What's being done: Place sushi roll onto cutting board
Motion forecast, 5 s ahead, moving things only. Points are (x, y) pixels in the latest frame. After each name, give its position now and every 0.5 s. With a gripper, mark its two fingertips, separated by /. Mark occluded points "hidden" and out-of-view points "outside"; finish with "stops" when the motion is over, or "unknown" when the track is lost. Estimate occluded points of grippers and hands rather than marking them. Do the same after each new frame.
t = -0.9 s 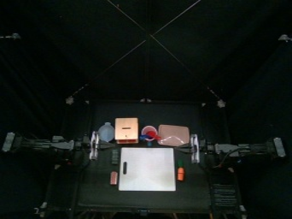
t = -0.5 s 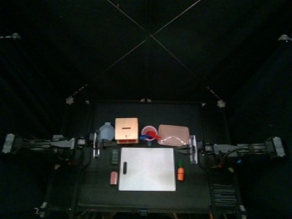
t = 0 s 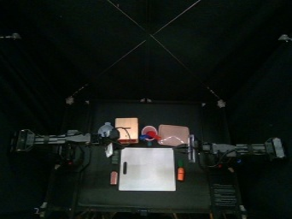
dark green sushi roll: (115, 157) (115, 157) (115, 157) (115, 157) (115, 157) (115, 157) (114, 155) (122, 158) (134, 163) (142, 167) (144, 168)
left gripper: (122, 146)/(124, 148) (114, 152)/(120, 155) (109, 155)/(117, 157) (108, 157)/(116, 158) (110, 157)/(117, 158) (111, 157)/(118, 158) (111, 155)/(117, 156) (119, 158)/(125, 159) (131, 163)/(137, 164) (139, 167)/(145, 168) (141, 169)/(147, 170)

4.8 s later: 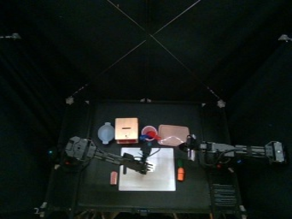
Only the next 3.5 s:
left gripper: (140, 168)/(146, 169) (142, 169)/(148, 170) (143, 170)/(150, 171) (142, 168)/(151, 172) (141, 161)/(150, 170) (137, 154)/(140, 168) (127, 152)/(125, 168) (124, 152)/(122, 162)

